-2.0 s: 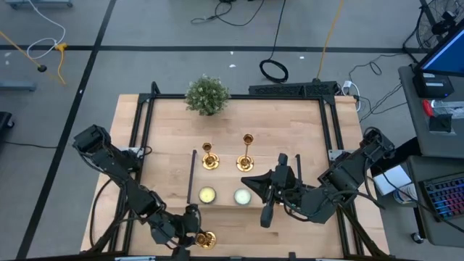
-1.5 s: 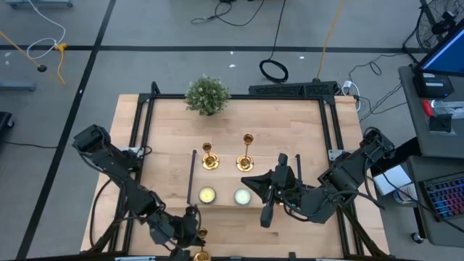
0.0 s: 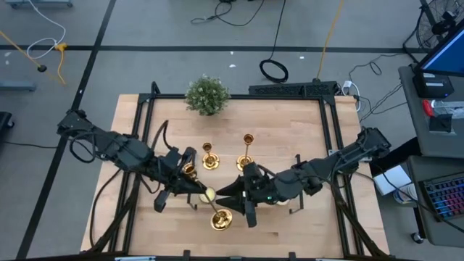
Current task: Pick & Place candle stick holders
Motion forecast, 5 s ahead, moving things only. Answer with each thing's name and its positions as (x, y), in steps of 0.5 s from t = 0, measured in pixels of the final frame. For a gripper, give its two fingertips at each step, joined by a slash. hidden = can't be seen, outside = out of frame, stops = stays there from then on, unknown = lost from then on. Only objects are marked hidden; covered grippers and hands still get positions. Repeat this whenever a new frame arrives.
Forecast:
tall gold candlestick holder: (207, 198) (212, 196) (217, 194) (219, 195) (220, 197) (222, 198) (241, 200) (261, 179) (273, 161) (279, 137) (319, 62)
robot's left gripper: (207, 190)/(206, 191) (214, 190)/(214, 191) (216, 185)/(216, 186) (219, 188)/(218, 188) (220, 187)/(219, 189) (211, 177)/(204, 186) (190, 192)/(181, 201) (184, 205)/(176, 214) (182, 207)/(174, 217) (182, 207)/(174, 217) (183, 202)/(177, 212)
robot's right gripper: (216, 200)/(216, 193) (216, 200)/(216, 192) (215, 201)/(216, 193) (215, 197)/(215, 193) (214, 197)/(214, 196) (216, 199)/(216, 198) (235, 202)/(235, 201) (261, 183)/(261, 182) (266, 158)/(266, 158) (275, 136)/(276, 136) (311, 64)/(312, 64)

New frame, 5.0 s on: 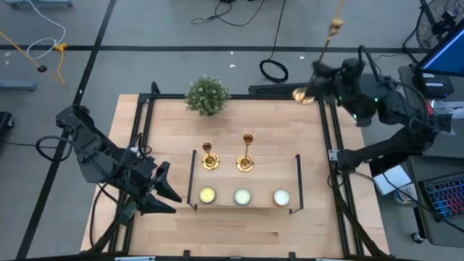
tall gold candlestick holder: (319, 62) (300, 75) (283, 104) (284, 120) (284, 134) (292, 150) (298, 182) (275, 180) (278, 171) (311, 184) (324, 171)
robot's left gripper: (183, 202)/(177, 212) (181, 202)/(176, 212) (181, 208)/(175, 219) (179, 211)/(173, 222) (183, 206)/(178, 216) (183, 205)/(178, 215) (183, 207)/(178, 217) (182, 208)/(177, 218) (176, 215)/(170, 225) (182, 208)/(177, 218) (186, 203)/(182, 213)
robot's right gripper: (311, 64)/(312, 64) (300, 73)/(301, 72) (283, 102)/(283, 102) (281, 124)/(281, 124) (281, 130)/(282, 130) (288, 149)/(289, 149) (291, 180)/(292, 180) (265, 181)/(265, 181) (268, 158)/(269, 158) (307, 190)/(307, 189) (315, 172)/(315, 171)

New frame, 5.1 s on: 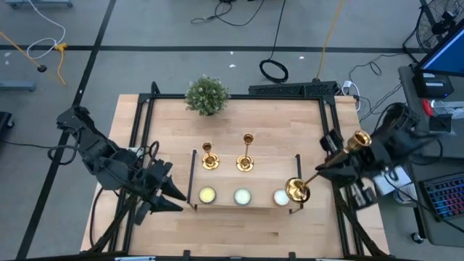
tall gold candlestick holder: (326, 167) (302, 117) (291, 45) (300, 62) (309, 79) (303, 100) (294, 122) (285, 144) (285, 149) stops
robot's left gripper: (187, 201)/(184, 210) (195, 183)/(193, 191) (198, 173)/(196, 181) (198, 171)/(197, 178) (197, 176)/(195, 184) (189, 191)/(186, 199) (184, 198)/(180, 207) (184, 199)/(180, 207) (182, 202)/(179, 210) (184, 204)/(181, 212) (185, 206)/(182, 214)
robot's right gripper: (317, 170)/(316, 169) (295, 121)/(295, 120) (287, 46)/(287, 46) (310, 46)/(311, 46) (313, 74)/(314, 74) (289, 106)/(290, 106) (279, 132)/(280, 132) (282, 145)/(283, 145) stops

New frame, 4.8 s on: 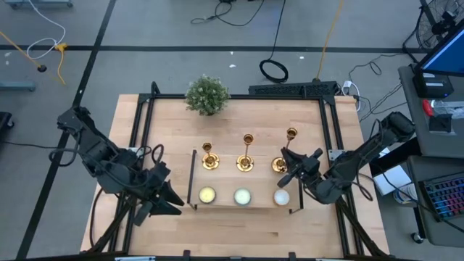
robot's right gripper: (282, 148)/(283, 148) (280, 148)/(281, 148) (280, 149)/(280, 148) (280, 149)/(280, 149) (280, 149)/(280, 148) (280, 149)/(281, 148) (279, 153)/(283, 149) (279, 153)/(284, 149) (280, 154)/(284, 151) (279, 155)/(286, 150) (284, 165)/(292, 156)

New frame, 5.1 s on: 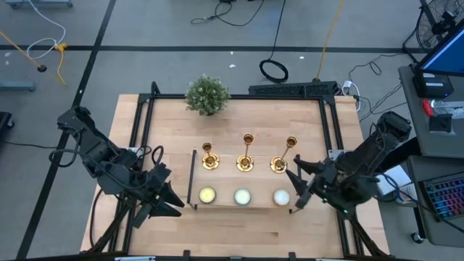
robot's left gripper: (185, 207)/(182, 216) (185, 207)/(181, 216) (186, 205)/(183, 214) (197, 196)/(194, 205) (213, 201)/(212, 210) (215, 199)/(215, 207) (216, 197)/(216, 205) stops
robot's right gripper: (286, 169)/(293, 159) (313, 206)/(311, 194) (296, 220)/(296, 220) (313, 135)/(313, 134) (309, 79)/(309, 79) (287, 70)/(287, 70) (276, 56)/(276, 56) (270, 83)/(270, 83) (266, 103)/(266, 103) (265, 129)/(265, 129) (264, 144)/(264, 144)

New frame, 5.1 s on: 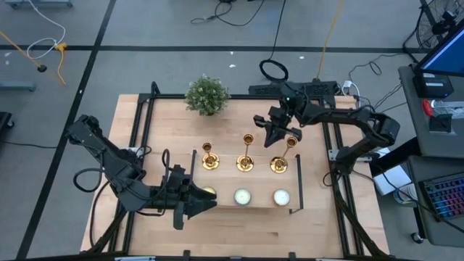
robot's right gripper: (264, 146)/(264, 146) (259, 145)/(259, 145) (265, 80)/(265, 80) (302, 91)/(302, 91) (307, 142)/(307, 142) (294, 160)/(292, 155) (284, 163)/(283, 156) (280, 159)/(280, 153) (280, 157)/(280, 153) (281, 159)/(280, 158) (281, 159)/(281, 158)

